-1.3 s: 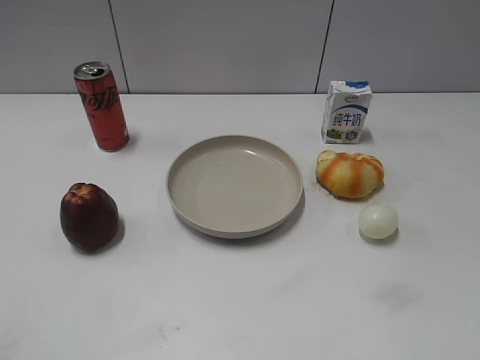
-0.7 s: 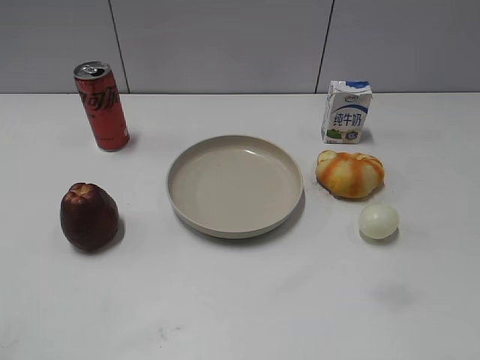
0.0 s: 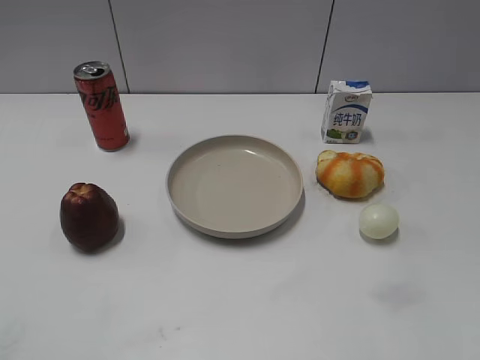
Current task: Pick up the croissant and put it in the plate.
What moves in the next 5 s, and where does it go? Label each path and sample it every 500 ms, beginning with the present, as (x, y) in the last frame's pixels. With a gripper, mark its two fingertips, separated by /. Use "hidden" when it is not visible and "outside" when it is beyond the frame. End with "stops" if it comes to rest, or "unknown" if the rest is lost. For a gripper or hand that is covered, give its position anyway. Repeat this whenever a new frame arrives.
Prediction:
golden striped croissant: (350, 175) (350, 175) (350, 175) (353, 169) (357, 159) (350, 135) (291, 142) (242, 161) (238, 179) stops
robot's right gripper: outside (459, 28)/outside (357, 104)/(400, 85) (329, 165)/(363, 146) (341, 168)/(345, 166) (349, 101)/(353, 99) (290, 89)/(293, 87) (230, 153)/(233, 151) (212, 181)/(239, 160) (218, 116)/(251, 94) (375, 12)/(419, 3)

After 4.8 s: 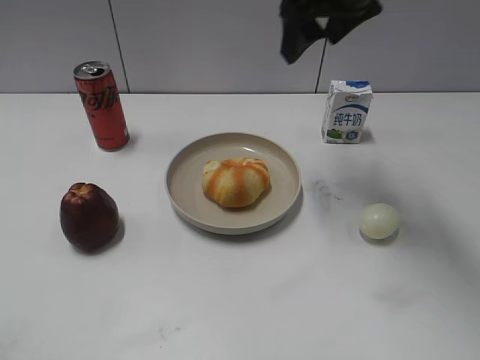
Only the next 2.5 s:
robot's right gripper: (286, 57)/(324, 41) (462, 45)/outside outside outside stops

